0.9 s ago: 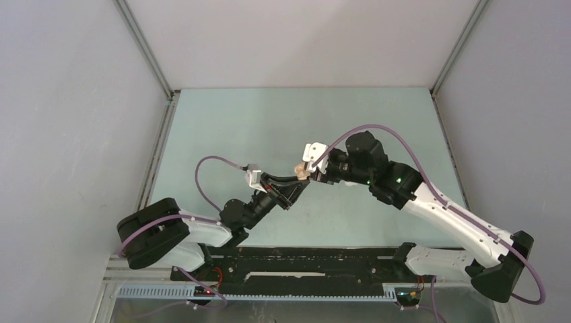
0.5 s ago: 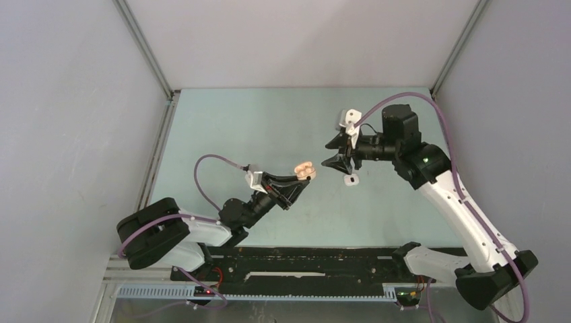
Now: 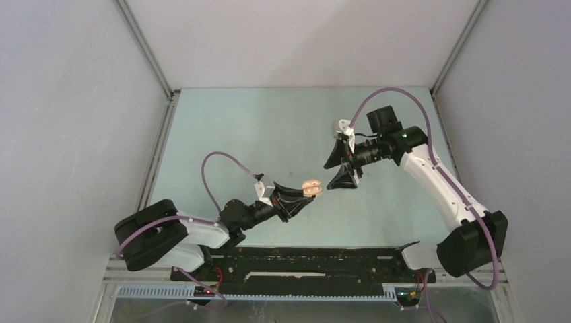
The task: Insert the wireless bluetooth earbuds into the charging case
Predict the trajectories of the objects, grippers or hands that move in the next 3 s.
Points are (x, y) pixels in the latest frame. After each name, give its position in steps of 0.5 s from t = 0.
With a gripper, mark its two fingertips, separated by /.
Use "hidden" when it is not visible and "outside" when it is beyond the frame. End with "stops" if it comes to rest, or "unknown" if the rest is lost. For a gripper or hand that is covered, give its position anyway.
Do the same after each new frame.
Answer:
pink earbud charging case: (311, 187) (313, 192) (316, 192) (321, 188) (327, 171) (328, 178) (328, 182)
robot's left gripper: (310, 193)/(312, 197) (312, 198)/(313, 201) (314, 195)/(316, 198) (318, 191)/(320, 193) (324, 174)/(326, 174) (326, 185)/(328, 184) (311, 190)/(324, 186)
robot's right gripper: (327, 186)/(324, 167) (322, 204)/(316, 186) (327, 203)/(322, 181) (338, 166)/(350, 149) (354, 149)/(376, 140) stops

